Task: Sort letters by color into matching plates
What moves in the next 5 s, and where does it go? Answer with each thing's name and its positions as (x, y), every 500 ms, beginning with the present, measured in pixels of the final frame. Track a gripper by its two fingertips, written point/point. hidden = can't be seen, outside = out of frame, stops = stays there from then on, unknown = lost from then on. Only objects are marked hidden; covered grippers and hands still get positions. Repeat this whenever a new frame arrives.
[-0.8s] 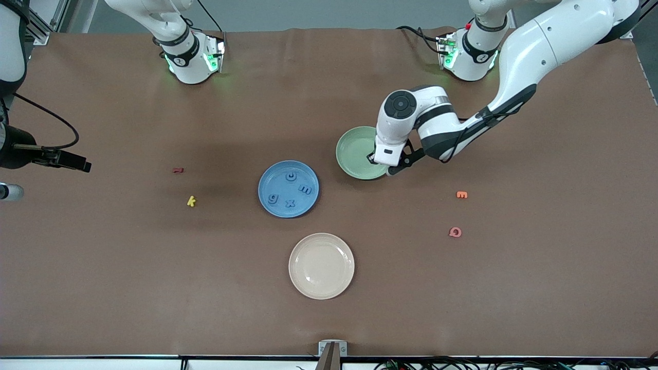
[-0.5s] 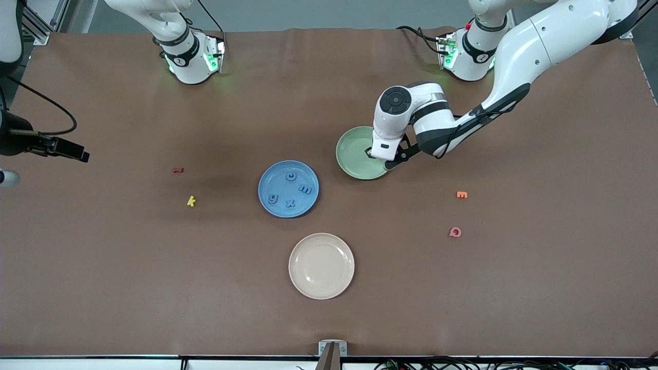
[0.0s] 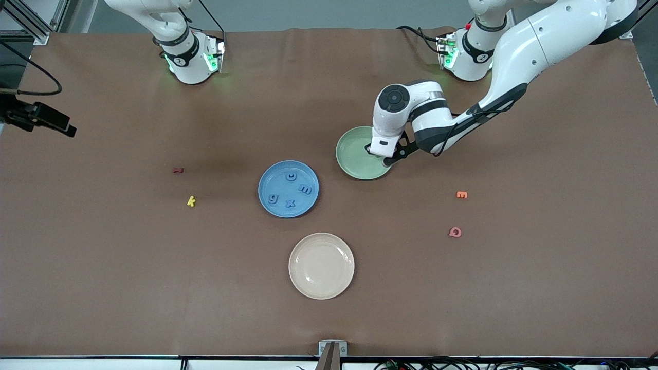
robot's left gripper: (381, 150)/(387, 146) (378, 149)/(384, 146) (378, 149)/(384, 146) (378, 149)/(385, 145) (375, 151)/(388, 143) (372, 169)/(393, 155) (393, 204)/(418, 189) (435, 230)/(465, 217) (467, 237)/(501, 229) (488, 224)/(527, 217) (538, 177)/(580, 169)
robot's right gripper: (35, 128)/(73, 133) (27, 113)/(66, 118) (21, 114)/(62, 117) (22, 114)/(64, 117) (32, 116)/(74, 116) (31, 116)/(73, 116) (23, 115)/(65, 116) stops

